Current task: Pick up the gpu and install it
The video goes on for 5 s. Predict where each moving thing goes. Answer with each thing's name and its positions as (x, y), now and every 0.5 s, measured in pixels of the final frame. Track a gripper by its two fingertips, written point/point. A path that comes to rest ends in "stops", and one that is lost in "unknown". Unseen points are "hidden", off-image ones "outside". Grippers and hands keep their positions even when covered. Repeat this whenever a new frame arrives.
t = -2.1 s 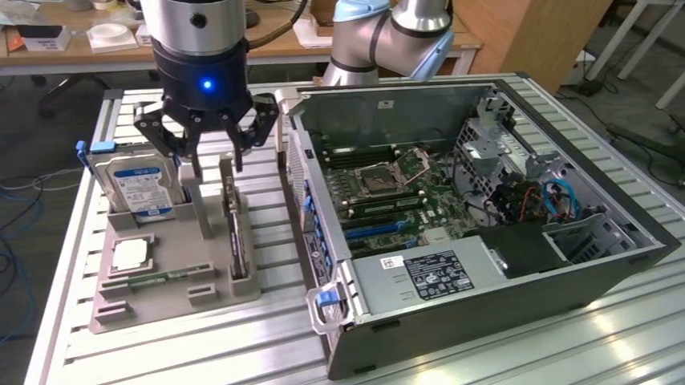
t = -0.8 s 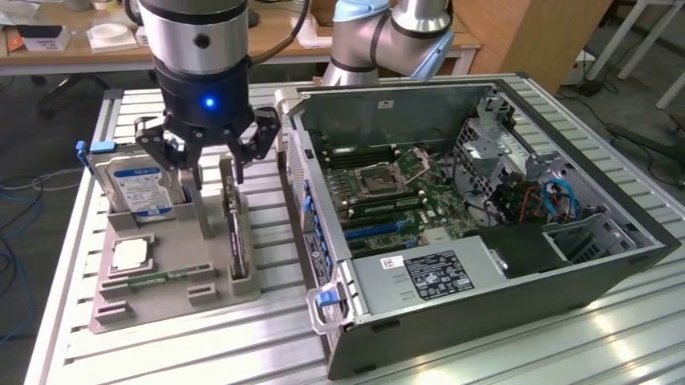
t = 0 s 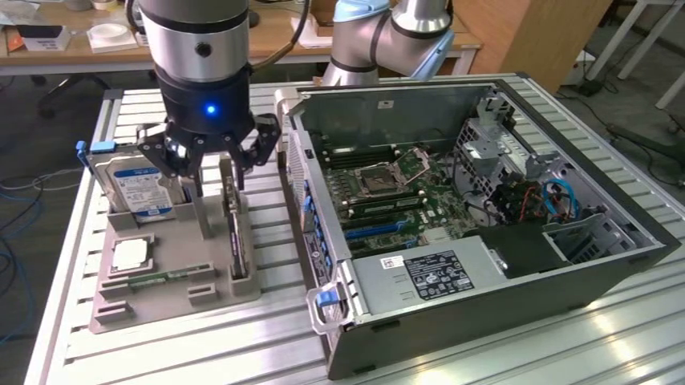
gripper: (239, 188)/(202, 194) (239, 191)/(202, 197) (239, 195)/(203, 201) (240, 199)/(203, 204) (240, 201)/(204, 207) (241, 203)/(204, 209) (241, 206)/(205, 212) (242, 209)/(206, 215) stops

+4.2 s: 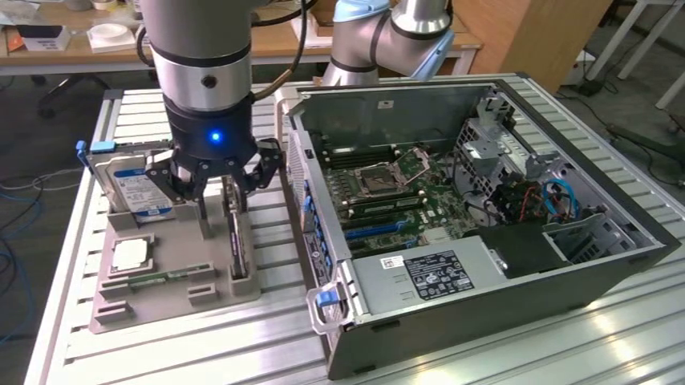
gripper: (242, 210)/(206, 216) (243, 211)/(207, 217) (246, 212)/(211, 219) (248, 216)/(213, 223) (248, 219)/(213, 226) (248, 221)/(214, 228) (249, 223)/(214, 229) (249, 225)/(215, 230) (250, 227)/(215, 232) stops

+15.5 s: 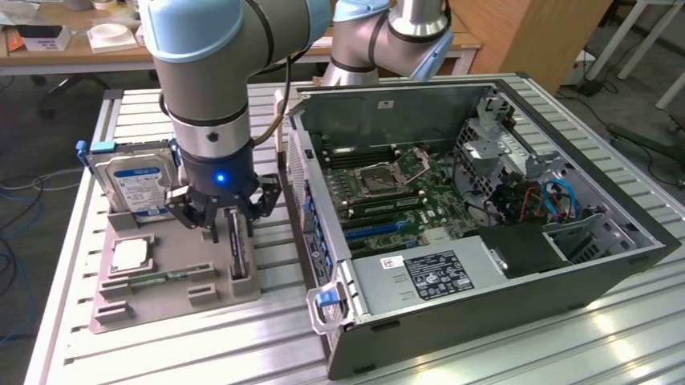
gripper: (249, 235)/(218, 240) (246, 236)/(221, 240) (246, 236)/(221, 240) (240, 237)/(228, 239) (240, 237)/(228, 239) (240, 237)/(228, 239) (240, 237)/(228, 239) (239, 233)/(227, 235) (238, 228)/(226, 230) stops

